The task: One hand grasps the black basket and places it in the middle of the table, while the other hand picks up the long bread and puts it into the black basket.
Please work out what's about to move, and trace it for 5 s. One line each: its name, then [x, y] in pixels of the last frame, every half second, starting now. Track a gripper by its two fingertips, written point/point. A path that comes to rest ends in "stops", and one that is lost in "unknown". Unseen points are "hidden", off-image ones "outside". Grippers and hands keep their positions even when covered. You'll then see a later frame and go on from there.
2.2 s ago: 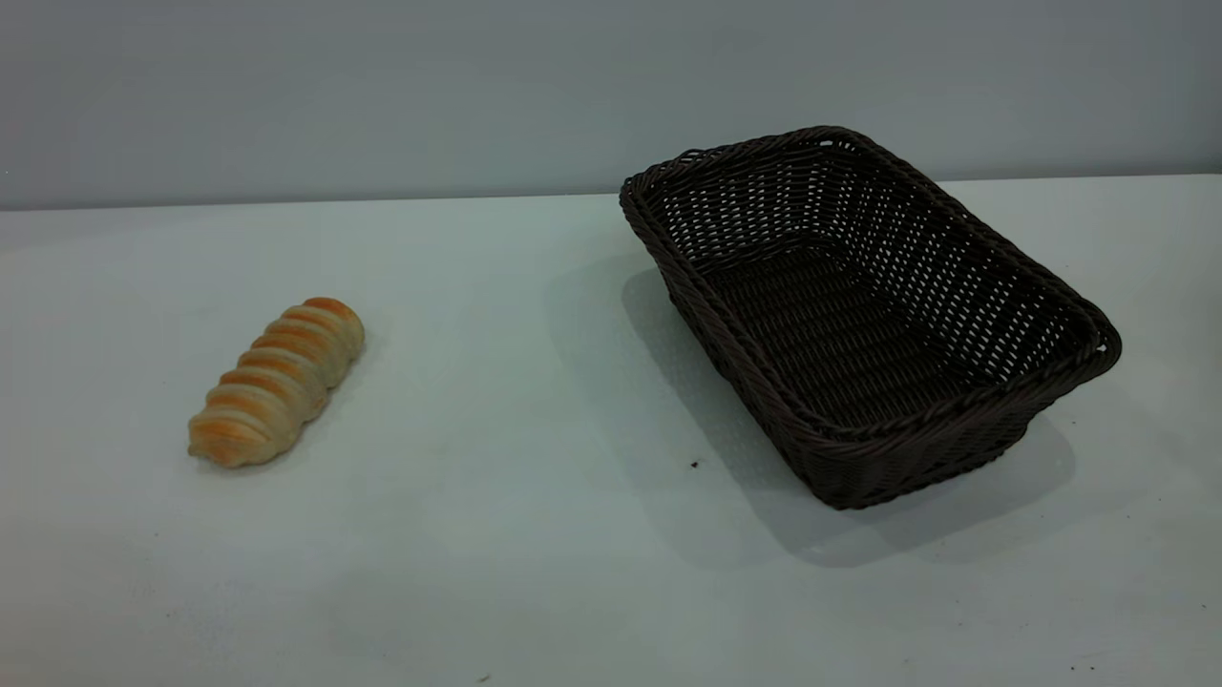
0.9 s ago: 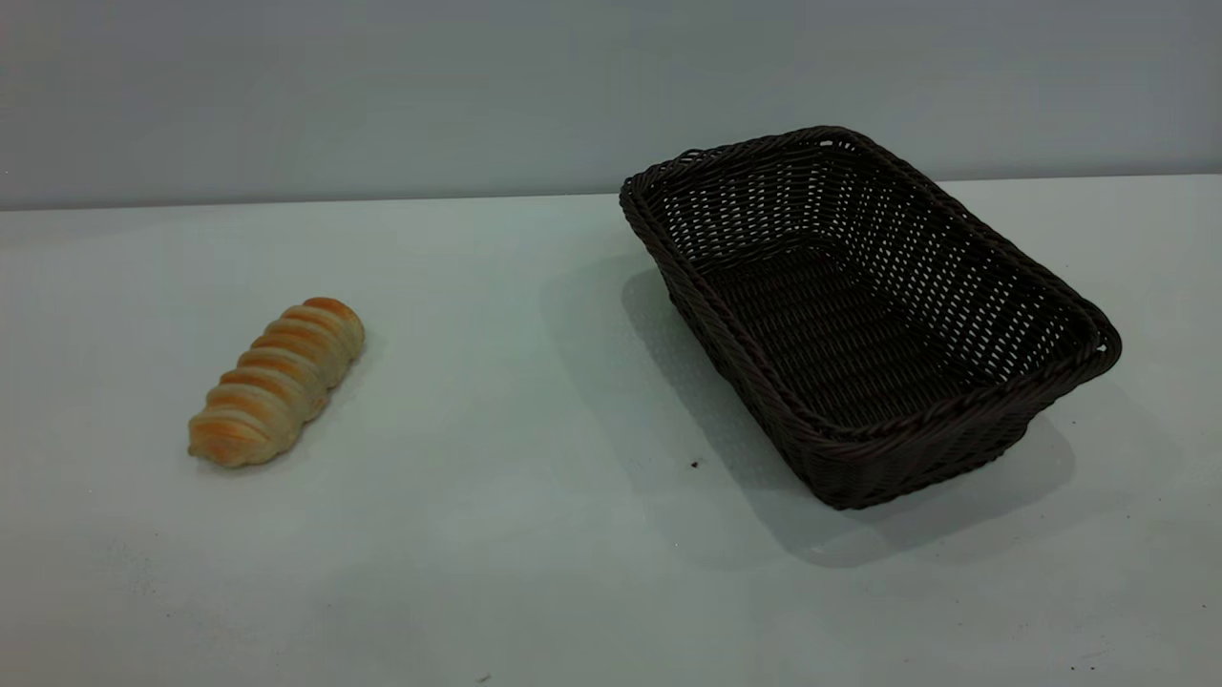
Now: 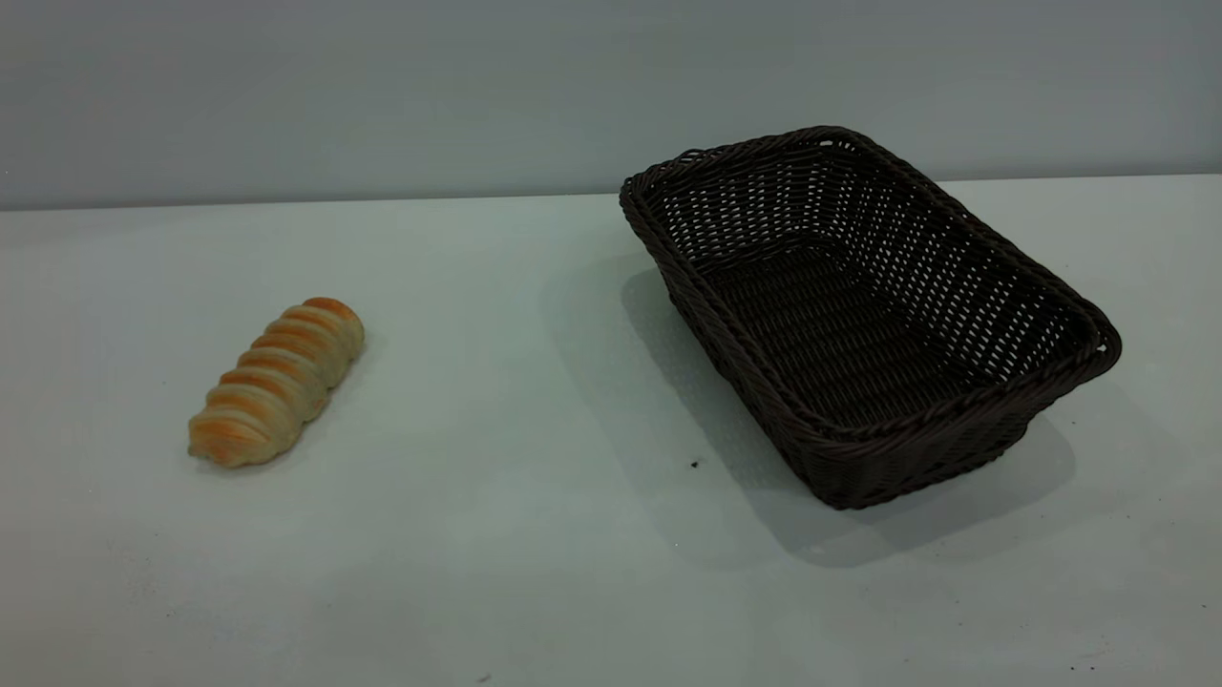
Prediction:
black wicker basket: [865, 317] [865, 317] [865, 317] [865, 317] [865, 317] [865, 317] [865, 317] [865, 317] [865, 317] [830, 304] [771, 282]
robot's right gripper: outside outside outside [1174, 432]/outside [920, 360]/[996, 372] [907, 377]/[981, 410] [964, 361]/[1035, 401] [965, 375]/[1034, 416] [964, 382]/[1032, 425] [983, 416]/[1031, 451] [989, 284]/[1002, 289]

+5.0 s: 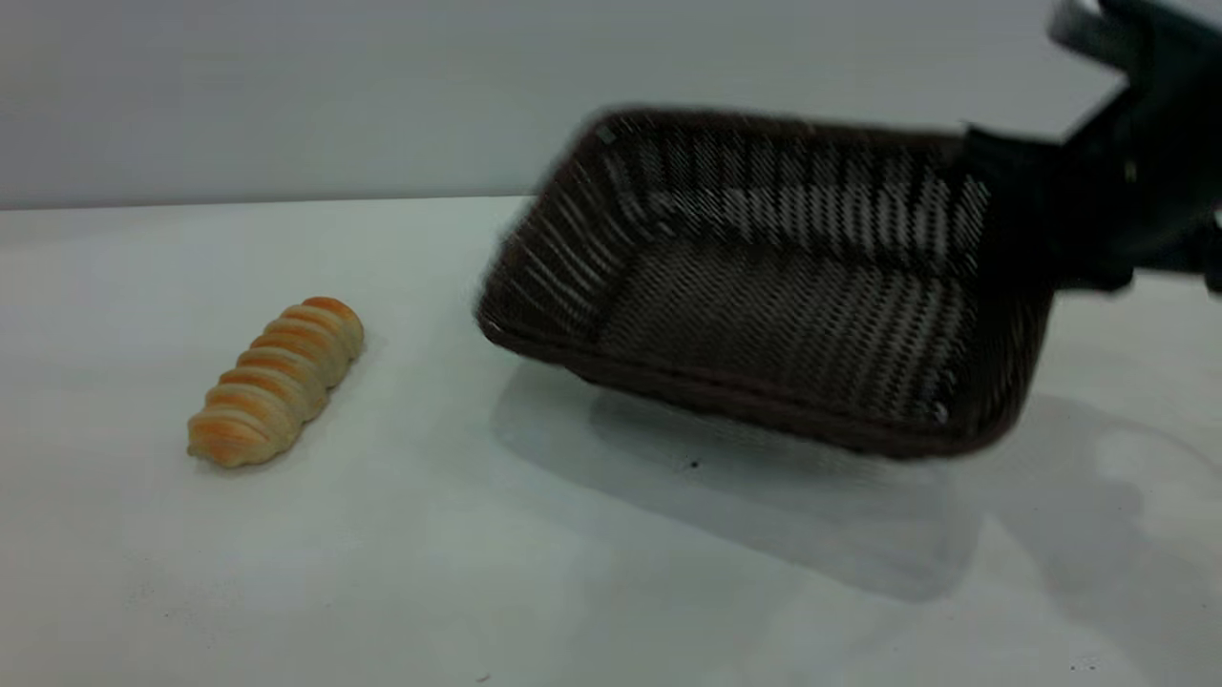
black wicker basket: [771, 282] [689, 337] [607, 392] [575, 414] stops
long ridged bread: [277, 382] [277, 382] [277, 382] [277, 382] [277, 382] [277, 382] [277, 382] [275, 383] [273, 385] [269, 385] [351, 368]
robot's left gripper: outside outside outside outside outside outside outside/[83, 309] [139, 328]/[207, 349] [192, 400]/[255, 418] [218, 413]/[231, 416] [154, 211]/[161, 213]
robot's right gripper: [989, 284]/[1002, 289] [847, 291]/[860, 294] [775, 351]/[799, 357] [848, 248]/[914, 274] [1161, 105]/outside outside outside stops

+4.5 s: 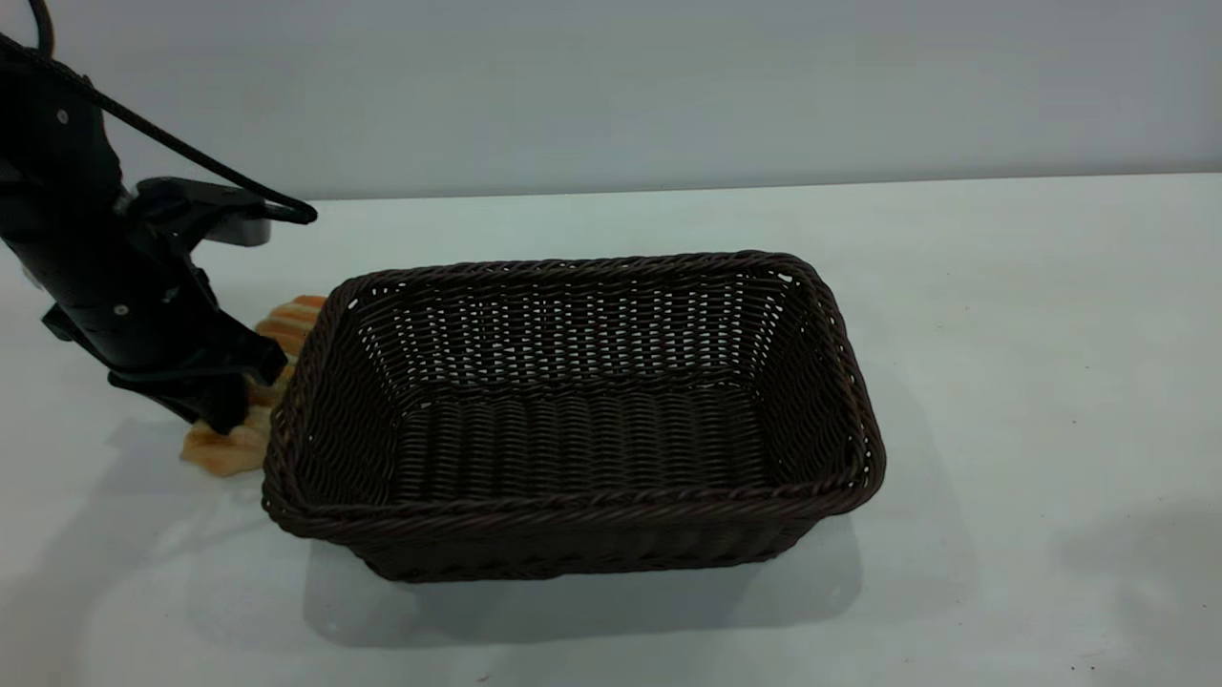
long ridged bread: [265, 385] [348, 369] [430, 352] [512, 335] [560, 426] [578, 464] stops
robot's left gripper: [218, 415]/[233, 418] [154, 219]/[162, 220] [320, 216]/[327, 217] [431, 233]/[460, 243] [340, 97]/[421, 121] outside outside outside outside outside outside

